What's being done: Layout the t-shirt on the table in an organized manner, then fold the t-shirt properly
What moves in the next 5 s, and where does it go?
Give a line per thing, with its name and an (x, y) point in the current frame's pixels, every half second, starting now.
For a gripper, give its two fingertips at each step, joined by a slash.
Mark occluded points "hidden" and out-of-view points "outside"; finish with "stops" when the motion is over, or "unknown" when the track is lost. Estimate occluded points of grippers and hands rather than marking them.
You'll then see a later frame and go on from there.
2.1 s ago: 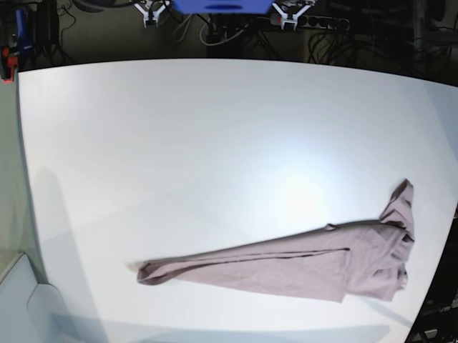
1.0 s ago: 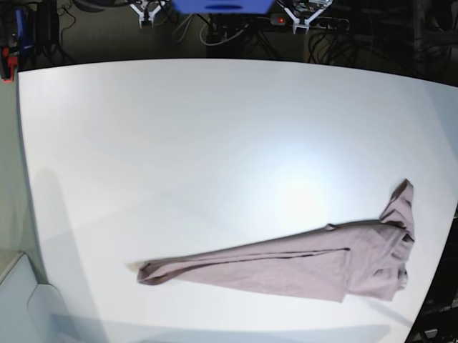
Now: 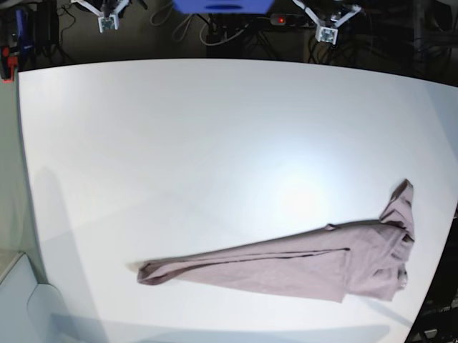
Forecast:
mauve t-shirt: (321, 262) (321, 262) (321, 262) (321, 262) (321, 262) (321, 262) (321, 262) (321, 263) (321, 263) (331, 245) (342, 226)
robot's left gripper: (309, 24)/(309, 24) (326, 68)/(326, 68) (391, 145)/(391, 145) (423, 172)/(422, 172) (433, 168)/(407, 190) (426, 188)/(397, 209) (418, 184)/(390, 205) (402, 193)/(396, 196) (405, 209)/(403, 210) (443, 150)/(442, 151) (420, 95)/(419, 96)
robot's right gripper: (122, 19)/(121, 19) (119, 71)/(118, 71) (134, 127)/(130, 128) (156, 167)/(141, 169) (156, 159)/(141, 162) (156, 152)/(142, 154) (153, 150)/(138, 153) (153, 142)/(138, 145) (150, 141)/(136, 144) (150, 156)/(135, 159) (152, 174)/(137, 177)

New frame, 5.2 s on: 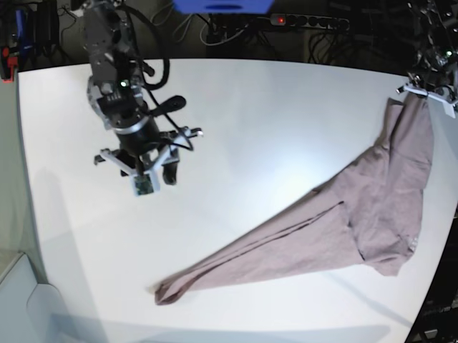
robot's left gripper: (420, 95)/(419, 96) (420, 101)/(418, 102) (416, 104)/(415, 105) (413, 101)/(412, 102) (423, 129)/(422, 130) (415, 110)/(414, 111) (415, 134)/(413, 134) (411, 108)/(407, 110) (431, 128)/(407, 142) (314, 211)/(313, 211) (313, 221)/(313, 221)
robot's right gripper: (172, 181)/(157, 184) (278, 207)/(250, 222) (296, 221)/(271, 238) (297, 207)/(274, 225) (286, 202)/(285, 202) (292, 215)/(291, 216) (281, 210)/(280, 211) (238, 213)/(237, 213) (228, 205)/(227, 205) (192, 178)/(191, 178) (162, 175)/(161, 175)

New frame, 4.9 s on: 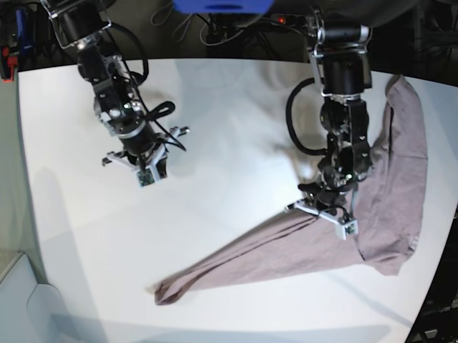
mauve t-shirt: (348, 214) (344, 216) (318, 203) (292, 183) (283, 171) stops
robot's left gripper: (312, 213)/(311, 213) (314, 228)/(314, 228) (265, 210)/(264, 210) (243, 166)/(242, 166) (306, 190)/(299, 191) (415, 118)/(387, 130) (428, 94)/(404, 107) (414, 96)/(392, 109) (382, 115)/(375, 118) (376, 116)/(375, 116) (376, 115)/(375, 116)
robot's right gripper: (165, 177)/(164, 177) (162, 167)/(161, 168) (150, 177)/(149, 177) (160, 201)/(159, 201) (179, 194)/(171, 196) (263, 150)/(240, 162) (282, 159)/(258, 171) (286, 156)/(262, 168) (292, 153)/(268, 164) (289, 158)/(271, 167) (255, 193)/(253, 194)

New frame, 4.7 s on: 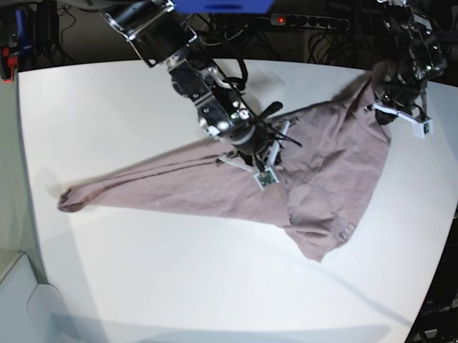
mauve t-shirt: (283, 171) (282, 171) (285, 172) (279, 169) (264, 165) (256, 161) stops
robot's left gripper: (376, 116)/(375, 116) (376, 115)/(376, 116) (377, 119)/(376, 119) (378, 120)/(377, 121) (387, 131)/(387, 131) (393, 155)/(392, 155) (393, 152)/(392, 153) (393, 152)/(392, 153) (393, 153)/(392, 154) (390, 148)/(389, 148) (393, 140)/(392, 141)
robot's right gripper: (277, 163)/(276, 164) (226, 209)/(224, 210) (112, 219)/(110, 219) (68, 196)/(66, 196) (91, 126)/(89, 126) (124, 87)/(122, 88) (124, 92)/(123, 92) (127, 93)/(114, 97) (95, 116)/(66, 121) (92, 194)/(66, 199) (96, 195)/(71, 199)

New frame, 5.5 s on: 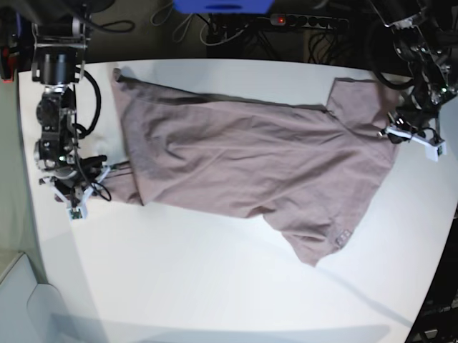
mauve t-shirt: (254, 158) (250, 158) (260, 186) (270, 178) (263, 165) (258, 159) stops
robot's left gripper: (393, 140)/(392, 140) (394, 140)/(393, 140) (394, 129)/(393, 129) (395, 129)/(394, 129) (396, 130)/(395, 130) (397, 133)/(396, 134) (411, 142)/(398, 146) (401, 218)/(388, 223) (357, 271)/(345, 277) (334, 265)/(321, 270) (326, 246)/(314, 251)
robot's right gripper: (100, 190)/(86, 192) (83, 218)/(82, 218) (66, 304)/(65, 304) (47, 239)/(45, 239) (69, 146)/(68, 147) (58, 148)/(41, 154) (109, 158)/(89, 166) (178, 138)/(161, 149) (180, 130)/(163, 139) stops

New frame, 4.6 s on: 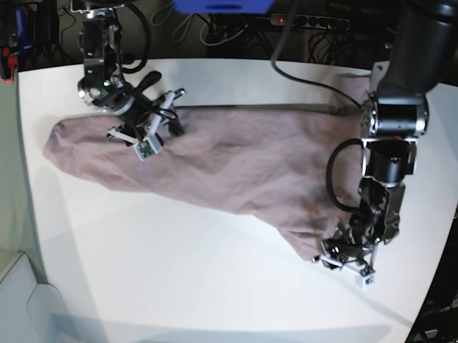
mauve t-shirt: (258, 159) (258, 159) (255, 156) (250, 152) (241, 139) (247, 132) (248, 132) (248, 132) (248, 140) (247, 159) (254, 177)
robot's left gripper: (336, 261)/(323, 265) (325, 244)/(312, 247) (309, 241)/(308, 241) (297, 217)/(296, 217) (362, 123)/(361, 123) (365, 110)/(347, 111) (390, 155)/(366, 160) (354, 180)/(331, 184) (337, 171)/(335, 171) (349, 246)/(347, 246) (344, 299)/(343, 299)
robot's right gripper: (181, 129)/(164, 138) (181, 127)/(165, 136) (180, 124)/(163, 133) (178, 124)/(161, 134) (177, 128)/(161, 137) (177, 131)/(161, 140) (177, 131)/(161, 140) (179, 131)/(162, 140) (179, 131)/(162, 141) (179, 133)/(163, 142) (170, 117)/(153, 128)

